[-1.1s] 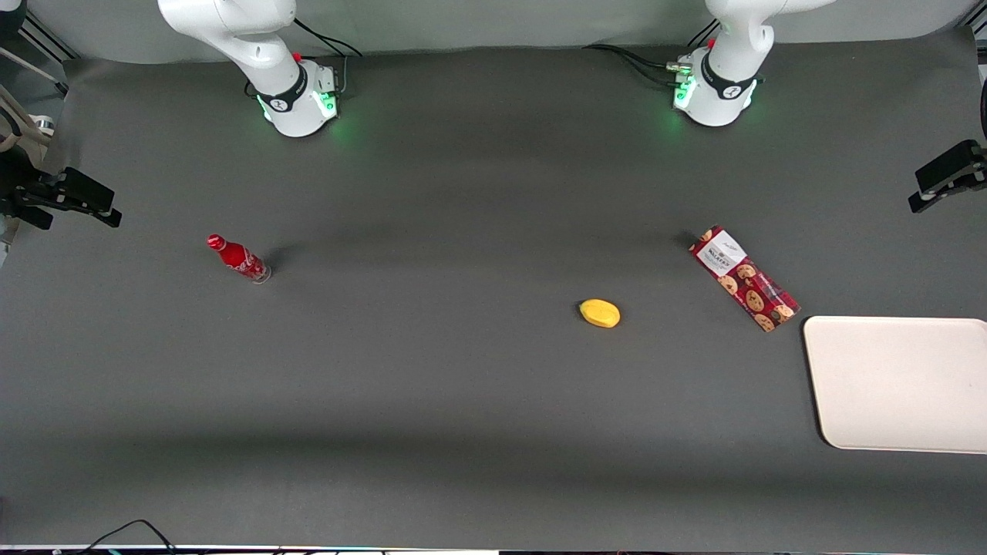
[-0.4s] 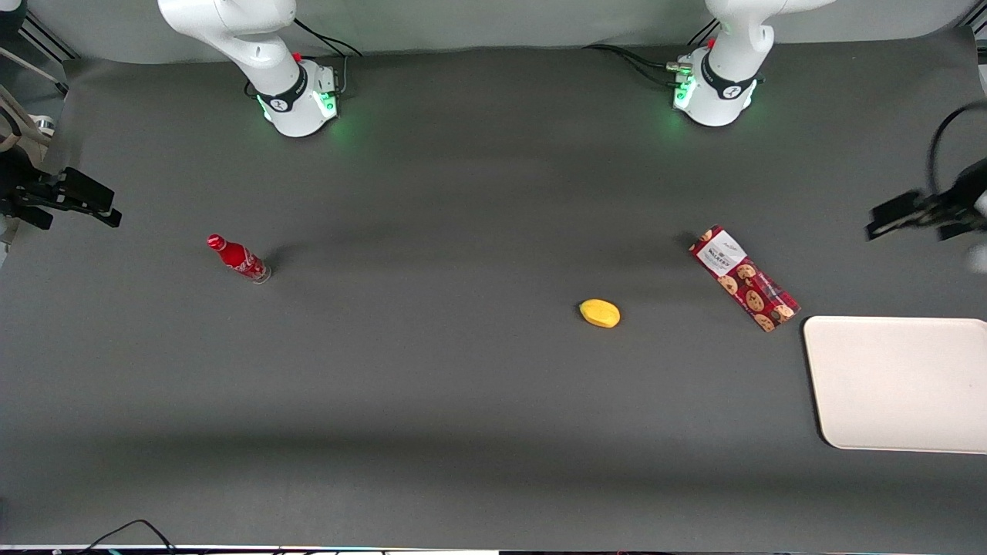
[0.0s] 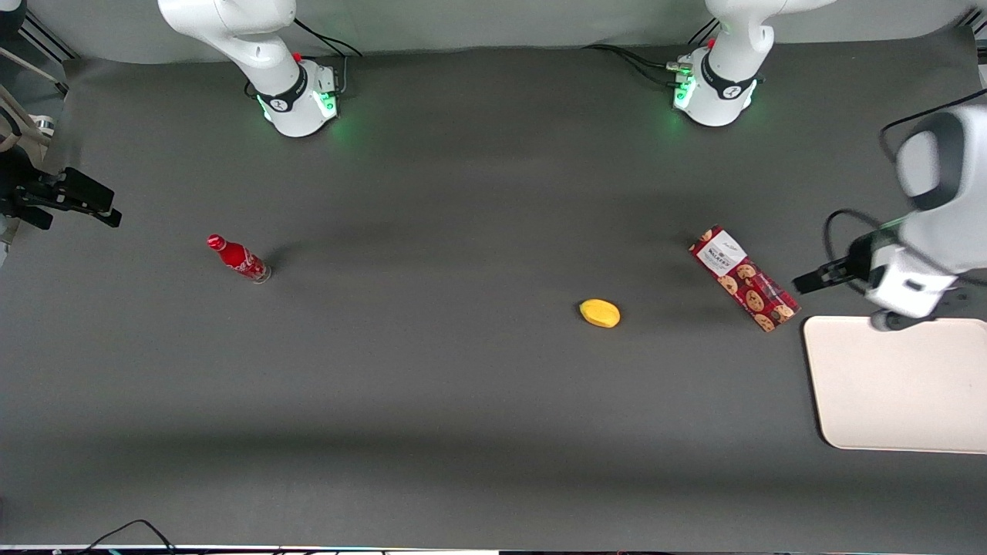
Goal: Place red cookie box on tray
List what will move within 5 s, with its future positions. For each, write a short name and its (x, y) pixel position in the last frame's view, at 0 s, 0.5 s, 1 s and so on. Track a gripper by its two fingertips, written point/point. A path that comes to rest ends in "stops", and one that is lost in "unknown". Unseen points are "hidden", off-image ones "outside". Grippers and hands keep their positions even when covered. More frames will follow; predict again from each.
red cookie box: (743, 279) (743, 279) (746, 279) (778, 284) (811, 289) (847, 294) (984, 332) (985, 374) (984, 369) stops
gripper: (798, 286)/(843, 269) (744, 284)/(775, 261) (728, 286)/(754, 262) (729, 281)/(743, 269) (736, 277)/(738, 275) (847, 292)/(850, 290) outside (985, 367)/outside (976, 364)/(980, 364) (962, 366)/outside (985, 355)/outside

